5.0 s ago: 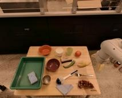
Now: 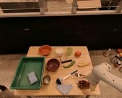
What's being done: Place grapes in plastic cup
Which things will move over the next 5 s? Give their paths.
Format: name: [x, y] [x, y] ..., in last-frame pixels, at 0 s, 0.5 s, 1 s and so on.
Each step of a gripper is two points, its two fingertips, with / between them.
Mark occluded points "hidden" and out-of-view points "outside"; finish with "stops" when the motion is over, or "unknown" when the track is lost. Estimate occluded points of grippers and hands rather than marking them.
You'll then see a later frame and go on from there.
robot's right gripper: [92, 91]/[84, 79] [91, 90]/[84, 80] [89, 89]/[86, 83] [89, 85]/[88, 84] [89, 84]/[88, 82] [93, 89]/[87, 79] [92, 92]/[84, 78] [91, 93]/[85, 78] [91, 93]/[87, 78] [90, 93]/[85, 79] [89, 94]/[83, 79]

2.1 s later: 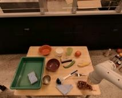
robot's right gripper: [90, 85]/[88, 82] [93, 91]/[86, 78] [92, 92]/[84, 78] [91, 93]/[85, 78] [91, 93]/[86, 79] [90, 93]/[85, 79] [88, 93]/[83, 80] [86, 89]/[84, 84] [85, 87]/[84, 86] stops

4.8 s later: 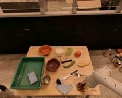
bunch of red grapes: [83, 86] [84, 84] [84, 82] [84, 78] [82, 76] [79, 73] [77, 70] [75, 68] [73, 65] [71, 62] [69, 60]
robot's right gripper: [85, 86]/[84, 85] [85, 84]/[84, 83] [85, 81]/[85, 80] [84, 77]/[84, 76] [82, 73]/[81, 72] [80, 70]/[79, 69] [78, 67]/[77, 66] [74, 64]/[74, 63] [72, 61]/[71, 61] [70, 59]/[70, 58] [69, 57]/[69, 57]

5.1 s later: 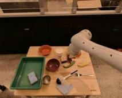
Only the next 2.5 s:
bunch of red grapes: [70, 59] [71, 55] [72, 52] [73, 48] [72, 48] [70, 48]
robot's right gripper: [70, 57]/[70, 56] [72, 54]/[72, 53] [73, 50]/[73, 49] [74, 46]/[73, 46] [72, 47]/[71, 46] [71, 47]/[70, 46]

